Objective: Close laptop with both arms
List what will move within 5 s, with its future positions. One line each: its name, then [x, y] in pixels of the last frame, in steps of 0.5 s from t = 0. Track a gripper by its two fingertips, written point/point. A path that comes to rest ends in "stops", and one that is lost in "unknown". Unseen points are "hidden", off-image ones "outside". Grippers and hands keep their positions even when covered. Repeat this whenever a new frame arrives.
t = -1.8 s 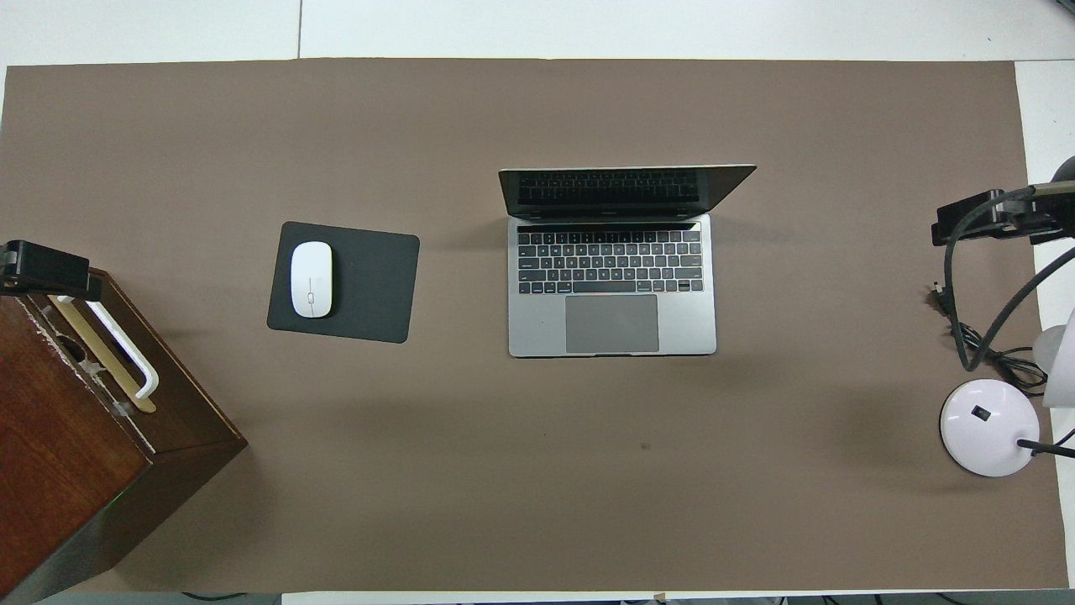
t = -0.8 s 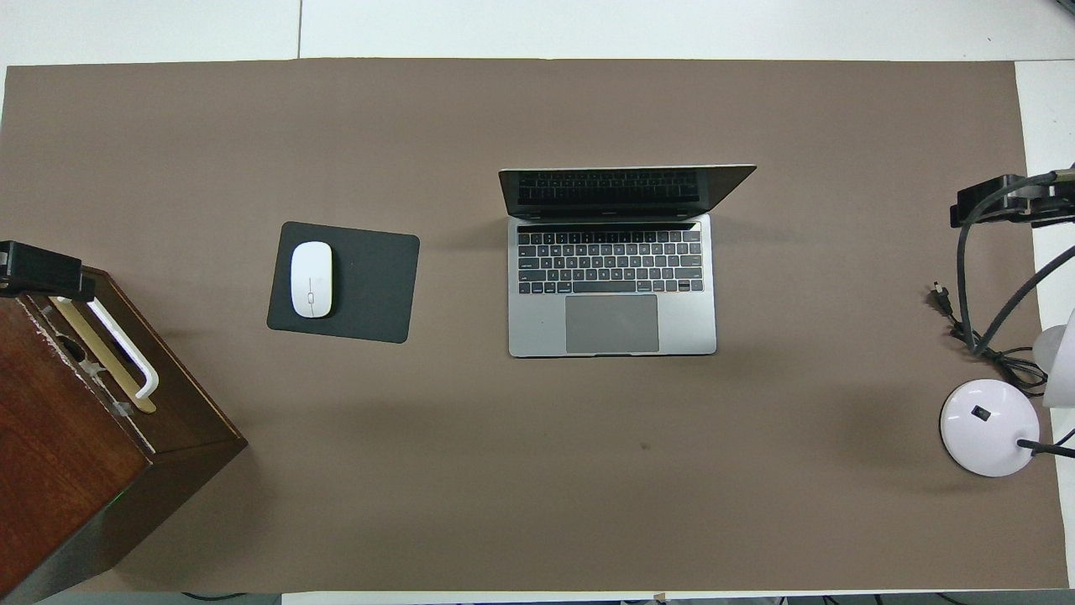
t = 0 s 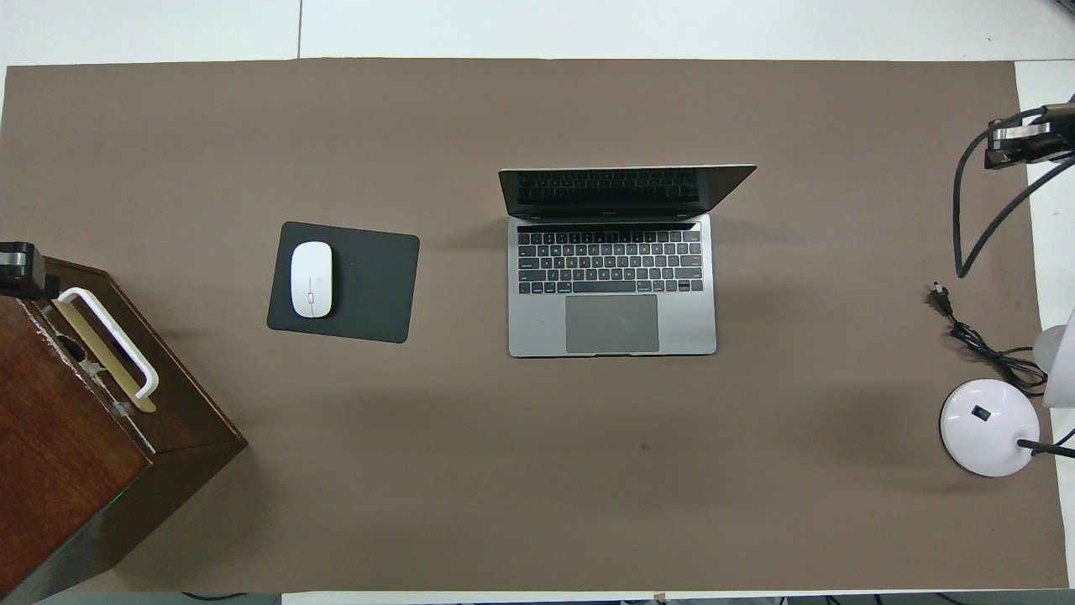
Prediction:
robot's left gripper: [50, 286]/[30, 288] [73, 273]/[72, 273] [180, 295]/[180, 295] [263, 308]/[262, 308] [355, 312]/[355, 312] [418, 310]/[417, 309] [463, 304]/[462, 304] [474, 300]/[474, 300] [492, 300]/[492, 300] [509, 301]/[509, 301] [525, 312]/[525, 312]
robot's right gripper: [994, 158]/[994, 158] [956, 101]/[955, 101] [844, 87]/[843, 87] [771, 94]/[770, 94] [724, 99]/[723, 98] [684, 105]/[683, 105] [653, 106]/[652, 106] stops

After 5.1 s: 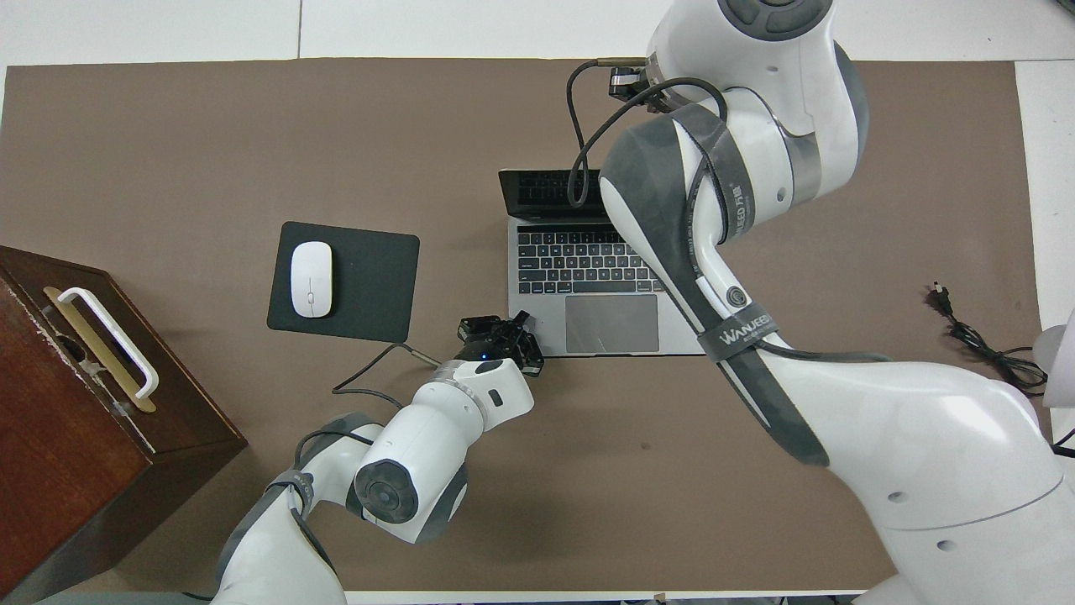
silver laptop: [615, 261] [615, 261] [615, 268] [615, 282] stops
robot's right gripper: [654, 102]/[653, 102] [641, 135]/[640, 135] [635, 174]/[634, 174] [643, 201]/[642, 201] [635, 208]/[635, 208] [632, 214]/[632, 213] [635, 221]/[634, 221] [635, 225]/[635, 225] [639, 250]/[639, 250] stops

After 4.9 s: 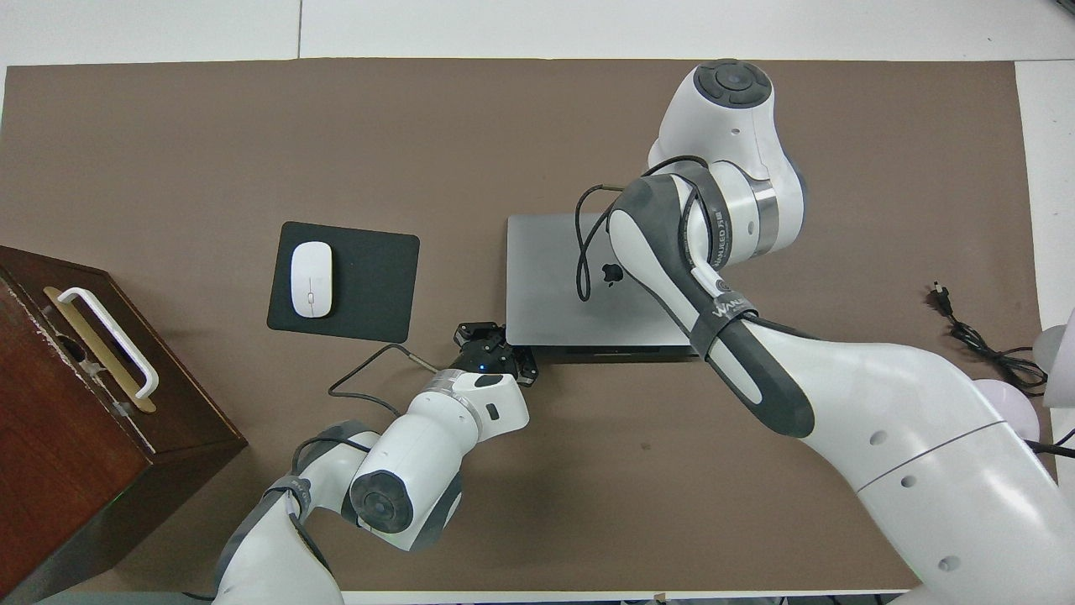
robot's left gripper: [520, 320]/[520, 320] [520, 320]/[520, 320] [520, 320]/[519, 320] [519, 320]/[519, 320] [512, 331]/[512, 330] [499, 347]/[499, 347] [463, 355]/[462, 355] [397, 335]/[397, 335] [318, 314]/[285, 309] [221, 296]/[143, 295] [118, 282]/[29, 288]
robot's right gripper: [638, 255]/[637, 255] [666, 232]/[665, 232] [837, 154]/[837, 154] [1025, 143]/[1024, 144] [1056, 229]/[1055, 229] [1022, 262]/[1020, 262] [1031, 253]/[965, 259] [1055, 252]/[956, 257] stops

